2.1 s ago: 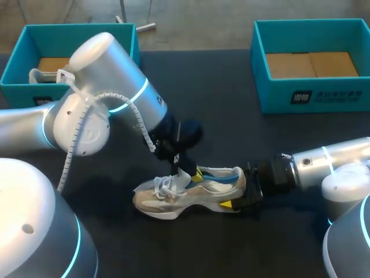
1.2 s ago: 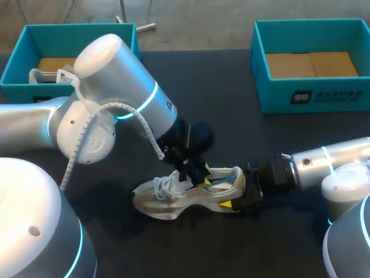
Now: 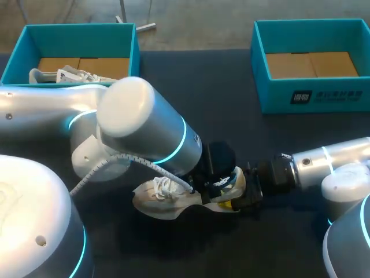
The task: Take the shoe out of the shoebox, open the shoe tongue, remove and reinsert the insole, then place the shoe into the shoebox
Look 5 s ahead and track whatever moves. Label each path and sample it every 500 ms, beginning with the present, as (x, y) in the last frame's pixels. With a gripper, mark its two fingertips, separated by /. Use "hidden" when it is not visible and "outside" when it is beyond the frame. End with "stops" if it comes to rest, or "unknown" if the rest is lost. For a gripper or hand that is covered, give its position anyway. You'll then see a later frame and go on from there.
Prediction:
robot's left gripper: (218, 181)/(220, 192) (219, 183)/(221, 189) (219, 183)/(221, 190) (217, 182)/(220, 190) (221, 182)/(224, 191) (222, 182)/(223, 184) (223, 179)/(224, 181) (220, 176)/(223, 183) (218, 177)/(222, 186) (225, 174)/(226, 176) (231, 166)/(231, 167)

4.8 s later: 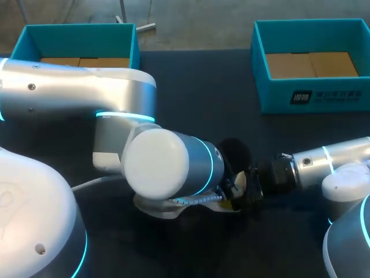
blue and black insole: hidden hidden (206, 182) (206, 181) (206, 181) (206, 181) (207, 180) (212, 178) (219, 175) (226, 166) (234, 146)
robot's left gripper: (229, 168)/(229, 169) (234, 166)/(237, 173) (227, 168)/(234, 187) (221, 170)/(225, 184) (218, 170)/(223, 183) (223, 169)/(226, 180) (225, 173)/(226, 175) (233, 171)/(234, 173) (240, 169)/(241, 171) (251, 156)/(252, 157) (257, 133)/(258, 134)

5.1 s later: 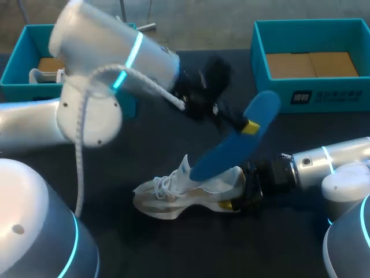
blue and black insole: (236, 141) (228, 131) (235, 113) (229, 102) (220, 94) (213, 89) (206, 83) (201, 83) (197, 86) (195, 84) (194, 84)
robot's left gripper: (256, 127)/(257, 128) (247, 119)/(247, 120) (252, 100)/(253, 101) (242, 75)/(242, 76) (236, 72)/(236, 72) (236, 71)/(236, 71) (220, 54)/(220, 55) (210, 58)/(210, 58) (207, 61)/(207, 61) (203, 57)/(203, 58) (203, 57)/(203, 58)

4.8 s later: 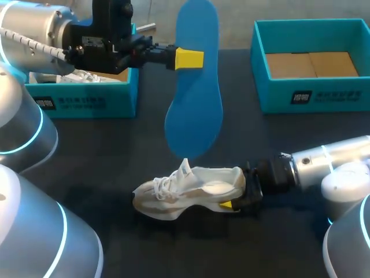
robot's right gripper: (218, 204)/(215, 180) (227, 203)/(221, 176) (239, 195)/(230, 167) (239, 192)/(230, 163) (227, 191)/(220, 163) (218, 192)/(215, 164) (218, 190)/(214, 162) (217, 179)/(211, 151) (211, 178)/(205, 152) (212, 184)/(207, 164) (210, 179)/(210, 176)

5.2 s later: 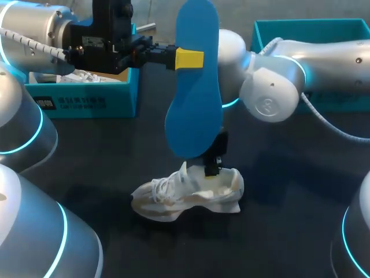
white and beige sneaker: (188, 193) (181, 181) (183, 181) (188, 171) (193, 164) (201, 163) (197, 163) (202, 164) (202, 171) (201, 174) (201, 175)
robot's right gripper: (209, 178)/(209, 177) (205, 171)/(205, 170) (208, 170)/(208, 169) (212, 167)/(213, 166) (218, 168)/(219, 167) (221, 173)/(222, 173) (216, 173)/(217, 173) (217, 178)/(219, 178) (216, 185)/(217, 185) (214, 188)/(215, 189) (204, 186)/(224, 189)

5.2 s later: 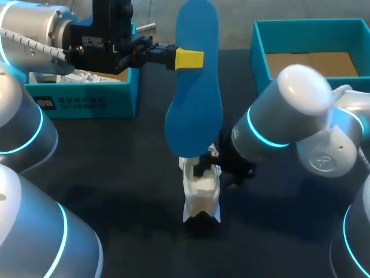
blue and black insole: (194, 84) (194, 84) (194, 84) (194, 84) (188, 70) (176, 46) (171, 57) (167, 78) (166, 80) stops
robot's left gripper: (203, 57)/(203, 58) (203, 57)/(203, 58) (203, 57)/(203, 58) (203, 57)/(203, 58) (196, 45)/(196, 46) (186, 36)/(186, 38) (180, 57)/(180, 60) (172, 79)/(172, 82) (167, 83)/(167, 85) (168, 88)/(168, 90) (169, 106)/(169, 107)
robot's right gripper: (196, 179)/(225, 184) (206, 162)/(232, 174) (211, 137)/(231, 154) (226, 112)/(234, 133) stops

